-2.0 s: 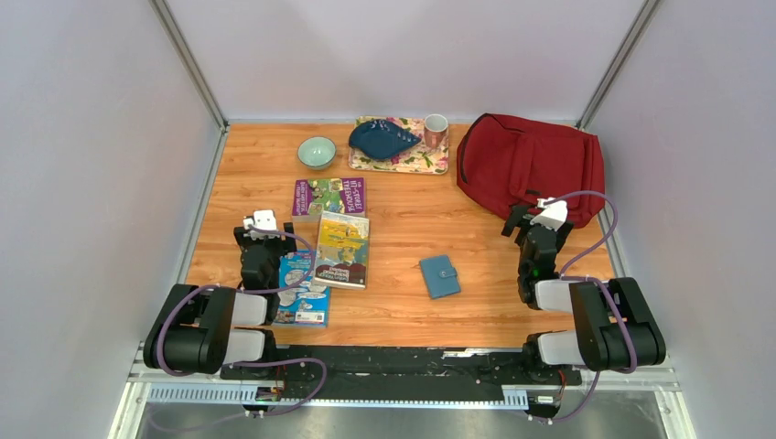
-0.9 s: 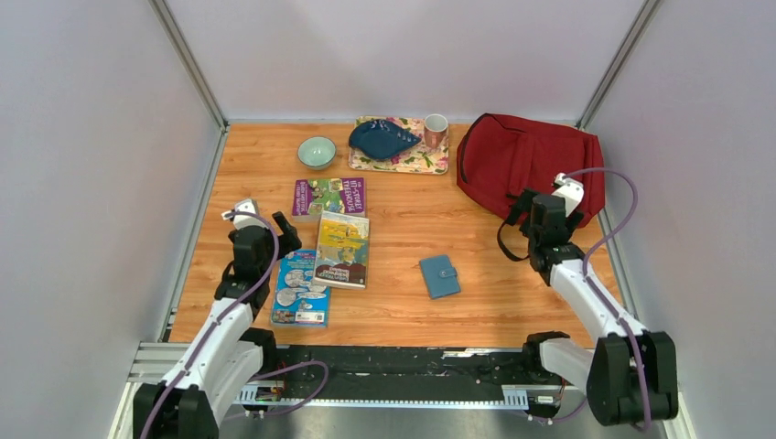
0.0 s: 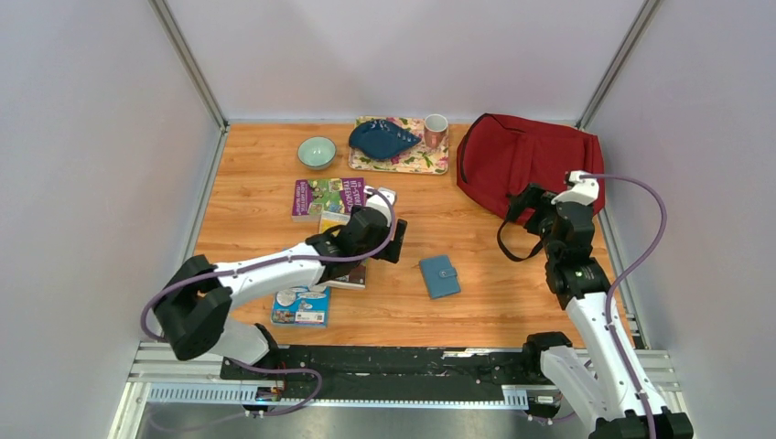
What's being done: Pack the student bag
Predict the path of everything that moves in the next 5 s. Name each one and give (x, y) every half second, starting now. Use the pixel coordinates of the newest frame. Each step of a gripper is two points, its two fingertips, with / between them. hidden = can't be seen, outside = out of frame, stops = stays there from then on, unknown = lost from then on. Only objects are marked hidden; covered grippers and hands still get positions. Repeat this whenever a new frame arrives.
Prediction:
yellow book: (342, 250) (342, 250) (334, 250) (311, 251) (303, 252) (303, 252) (302, 251) (295, 245) (287, 238) stops
blue book: (302, 289) (302, 289) (300, 290) (289, 296) (285, 299) (284, 298) (284, 297) (276, 290) (266, 279) stops
robot's left gripper: (371, 233)/(398, 242) (373, 247)/(399, 257) (367, 247)/(393, 257) (333, 249)/(360, 256) (308, 251)/(338, 255) (306, 259)/(335, 257) (333, 313)/(359, 319) (312, 328)/(341, 331) (289, 310)/(320, 308) (306, 293)/(336, 295) (309, 259)/(342, 263)
robot's right gripper: (514, 197)/(549, 209) (517, 200)/(552, 213) (520, 202)/(554, 217) (520, 203)/(553, 219) (519, 203)/(552, 219) (498, 202)/(527, 215) (491, 202)/(520, 215) (490, 204)/(518, 216) (487, 206)/(515, 218) (477, 211)/(503, 221) (406, 265)/(431, 264)

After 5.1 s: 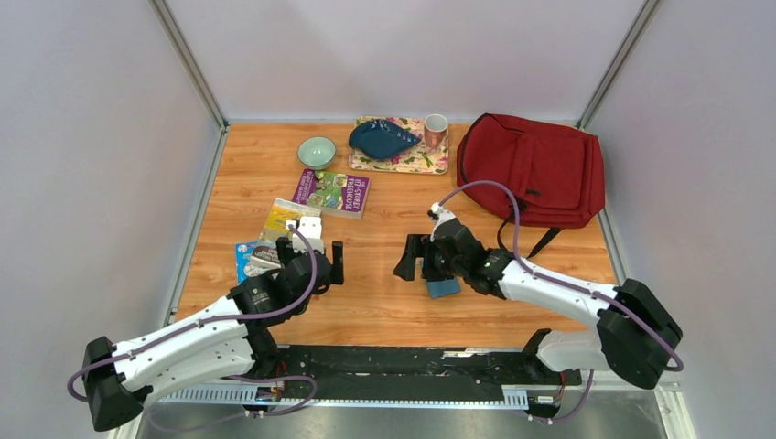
small blue wallet: (440, 276) (459, 282) (499, 294) (518, 300) hidden (518, 300) (520, 297) (530, 291) (542, 285) stops
robot's left gripper: (305, 254)/(339, 256) (303, 255)/(337, 257) (306, 256)/(340, 259) (316, 257)/(349, 261) (317, 256)/(349, 259) (323, 256)/(354, 260) stops
robot's right gripper: (396, 270)/(422, 269) (391, 259)/(419, 268) (456, 262)/(483, 278) (450, 268)/(477, 276) (471, 302)/(503, 320) (501, 287)/(532, 309) (508, 283)/(535, 305) (532, 270)/(554, 295) (539, 228)/(560, 258) (518, 209)/(531, 239) (518, 200)/(526, 226)

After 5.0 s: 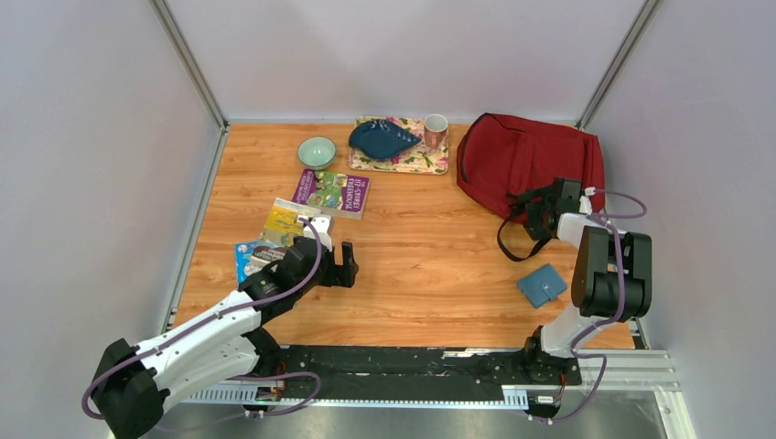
red backpack: (531, 169) (529, 163) (517, 170) (499, 211) (478, 218) (456, 225) (450, 231) (448, 237) (448, 238) (450, 238) (443, 234)
robot's left gripper: (325, 261)/(356, 265) (327, 256)/(358, 259) (339, 235)/(370, 235) (350, 245)/(378, 243) (391, 230)/(416, 225) (399, 244)/(400, 244) (370, 265)/(383, 265) (366, 274)/(382, 273) (368, 272)/(385, 271) (381, 270)/(389, 270) (379, 251)/(379, 251)
robot's right gripper: (518, 200)/(526, 224) (530, 209)/(530, 209) (541, 173)/(541, 173) (515, 221)/(515, 221) (496, 237)/(496, 237) (477, 252)/(477, 252) (468, 255)/(493, 268) (476, 258)/(499, 277) (441, 287)/(463, 295) (453, 299)/(456, 299) (505, 252)/(505, 252)

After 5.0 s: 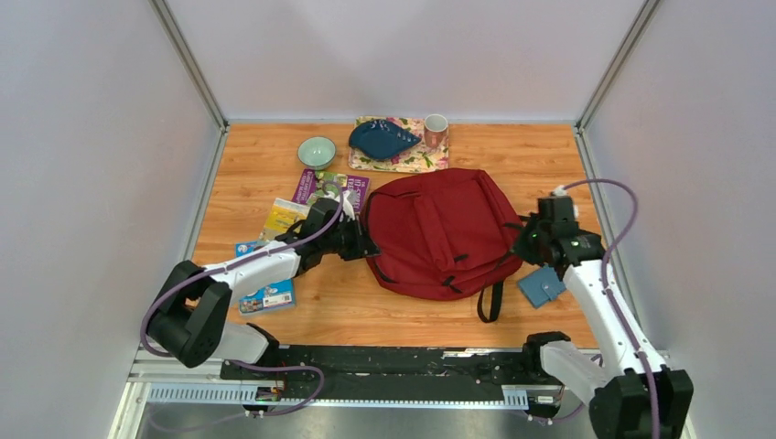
robot's left gripper: (379, 250)/(379, 250) (375, 249)/(375, 249) (371, 252)/(371, 252) (371, 253)/(372, 253) (368, 260)/(371, 259) (364, 274)/(367, 273) (363, 278)/(367, 277) (343, 268)/(363, 264) (377, 248)/(399, 254) (413, 271)/(428, 279) (428, 285)/(441, 291)
robot's right gripper: (511, 250)/(511, 250) (561, 259)/(561, 259) (576, 222)/(576, 222) (544, 211)/(561, 231) (484, 260)/(499, 279) (464, 277)/(479, 296) (467, 285)/(473, 291) (472, 283)/(472, 283) stops

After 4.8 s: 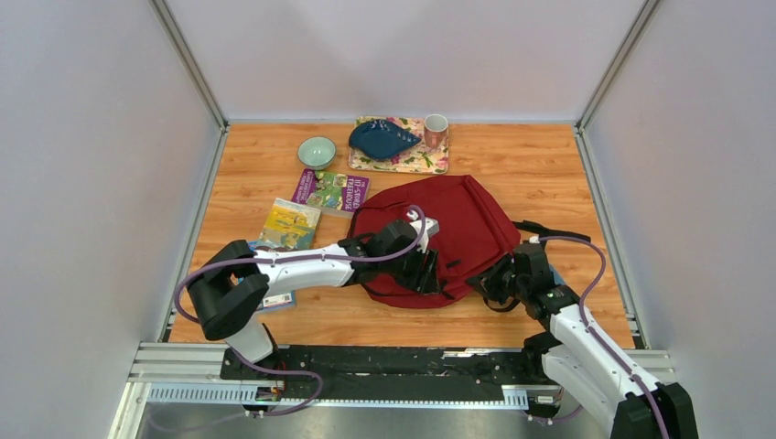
robot's left gripper: (425, 283)/(439, 289) (433, 288)/(445, 292) (435, 291)/(443, 293) (437, 291)/(443, 293) (440, 292)/(440, 292) (428, 295)/(428, 295) (397, 279)/(397, 279) (379, 270)/(379, 270) (394, 283)/(394, 283) (407, 301)/(407, 301) (412, 295)/(412, 295)
robot's right gripper: (466, 281)/(467, 281) (463, 283)/(464, 283) (463, 285)/(463, 285) (463, 285)/(463, 286) (462, 287)/(463, 287) (465, 282)/(465, 282) (470, 276)/(470, 277) (476, 257)/(476, 258) (480, 254)/(480, 254) (475, 247)/(490, 255) (478, 261)/(495, 274)

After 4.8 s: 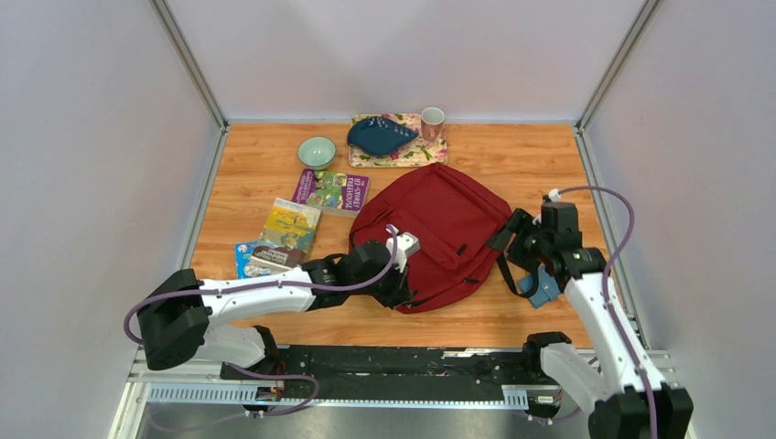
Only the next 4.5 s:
robot's left gripper: (412, 297)/(412, 297) (386, 304)/(386, 304) (393, 297)/(393, 297) (395, 298)/(395, 298) (388, 292)/(388, 292) (360, 283)/(360, 283) (352, 279)/(352, 279) (373, 298)/(373, 298) (389, 303)/(389, 303) (396, 294)/(396, 294)
robot's right gripper: (487, 243)/(506, 256) (455, 289)/(470, 304) (441, 298)/(456, 316) (429, 296)/(444, 314) (438, 291)/(438, 291) (442, 294)/(442, 294) (458, 292)/(458, 292) (468, 286)/(468, 286) (462, 264)/(476, 264) (452, 281)/(476, 293)

